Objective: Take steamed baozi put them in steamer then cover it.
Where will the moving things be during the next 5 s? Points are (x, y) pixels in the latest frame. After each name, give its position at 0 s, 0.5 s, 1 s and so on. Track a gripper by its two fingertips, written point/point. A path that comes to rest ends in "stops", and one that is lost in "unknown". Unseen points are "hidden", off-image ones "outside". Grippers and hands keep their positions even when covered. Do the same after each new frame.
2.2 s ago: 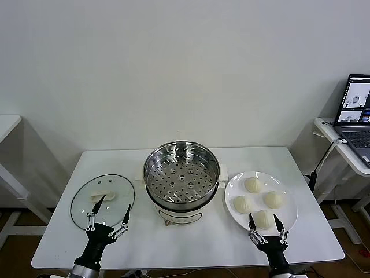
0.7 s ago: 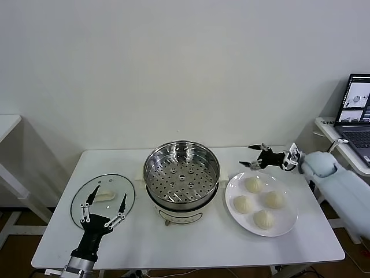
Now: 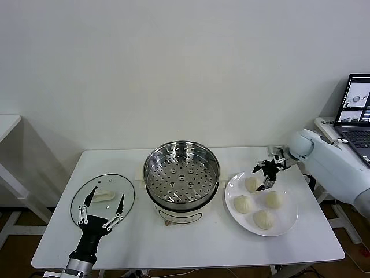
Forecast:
white baozi: (253, 185) (253, 185) (251, 184) (248, 170) (213, 144) (189, 152) (182, 159) stops
robot's right gripper: (257, 175)/(261, 193) (255, 176)/(260, 193) (255, 179)/(259, 192) (240, 156)/(249, 169) (200, 140)/(216, 149) (180, 151)/(198, 155) (176, 161)/(194, 164) (178, 155)/(198, 160) (214, 141)/(229, 157) (244, 173)/(253, 193) (246, 191)/(253, 210)

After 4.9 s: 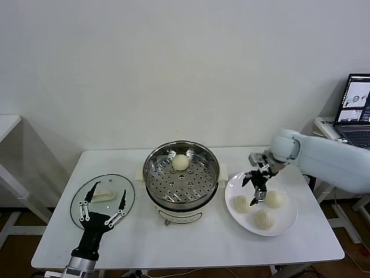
white baozi: (243, 204) (243, 203) (243, 203) (238, 192) (225, 166) (202, 161) (173, 171) (164, 176) (162, 178) stops
robot's right gripper: (246, 189)/(254, 208) (243, 194)/(250, 213) (243, 197)/(248, 212) (246, 181)/(252, 195) (228, 150)/(236, 165) (192, 156)/(200, 170) (169, 166)/(176, 179) (161, 170)/(169, 187) (173, 159)/(181, 178) (232, 160)/(242, 181) (260, 192)/(270, 213)

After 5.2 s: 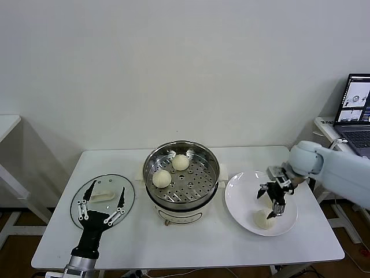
white baozi: (264, 219) (264, 219) (262, 218) (248, 178) (216, 155) (194, 178) (188, 188) (185, 190) stops
robot's right gripper: (261, 201)/(271, 222) (264, 209)/(273, 230) (263, 209)/(270, 226) (249, 168)/(260, 184) (206, 153)/(225, 163) (187, 179)/(207, 180) (181, 190)/(200, 187) (178, 193)/(199, 188) (180, 178)/(204, 178) (231, 142)/(246, 160) (268, 167)/(276, 186)

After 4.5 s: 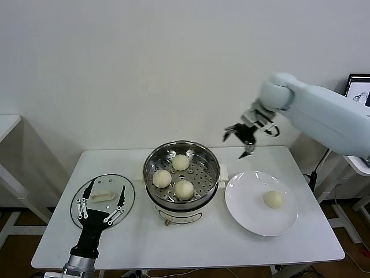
white baozi: (273, 199) (273, 199) (273, 199) (273, 199) (271, 188) (252, 180) (229, 175) (206, 170) (201, 170) stops
robot's left gripper: (93, 180)/(124, 188) (94, 181)/(124, 189) (94, 181)/(124, 189) (93, 182)/(123, 189) (94, 181)/(124, 188) (100, 180)/(129, 188) (101, 180)/(131, 188) (99, 180)/(129, 188) (98, 180)/(127, 188) (96, 180)/(126, 188) (91, 178)/(121, 185)
robot's right gripper: (231, 142)/(246, 160) (268, 167)/(276, 186) (274, 186)/(280, 205) (273, 192)/(278, 208) (272, 184)/(277, 198) (249, 154)/(256, 168) (215, 151)/(223, 165) (202, 162)/(210, 175) (201, 163)/(209, 177) (199, 163)/(209, 179) (195, 152)/(205, 171)

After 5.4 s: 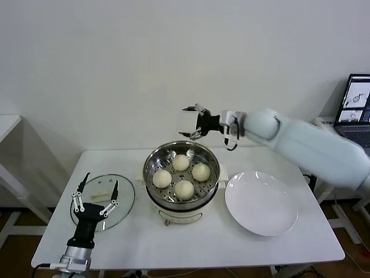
glass lid with white handle: (103, 202) (103, 202) (103, 202) (103, 202) (103, 202) (103, 202) (103, 202) (102, 202) (91, 189) (111, 170) (154, 154)
robot's left gripper: (88, 175)/(117, 183) (87, 174)/(111, 184) (87, 187)/(101, 200) (91, 191)/(101, 204) (94, 186)/(103, 198) (96, 183)/(104, 195) (96, 180)/(104, 191) (98, 184)/(101, 188) (91, 180)/(93, 182) (77, 140)/(79, 141) (140, 131)/(142, 133)
robot's right gripper: (187, 111)/(183, 134) (246, 106)/(225, 117) (270, 153)/(247, 156) (271, 173)/(249, 175) (271, 179)/(249, 180) (271, 180)/(249, 181) (272, 180)/(249, 181) (271, 180)/(249, 181) (271, 179)/(248, 181) (269, 181)/(247, 182) (270, 183)/(248, 183)

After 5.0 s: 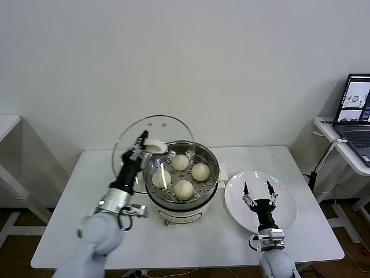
glass lid with white handle: (154, 154) (181, 163) (181, 166) (181, 170) stops
robot's left gripper: (140, 131)/(142, 133) (177, 141)/(177, 144) (182, 148)/(182, 150) (181, 148)/(181, 150) (180, 149)/(181, 152) (180, 147)/(180, 155) (176, 147)/(179, 164) (146, 142)/(160, 160) (99, 163)/(123, 172) (89, 178)/(113, 184) (86, 182)/(111, 188)

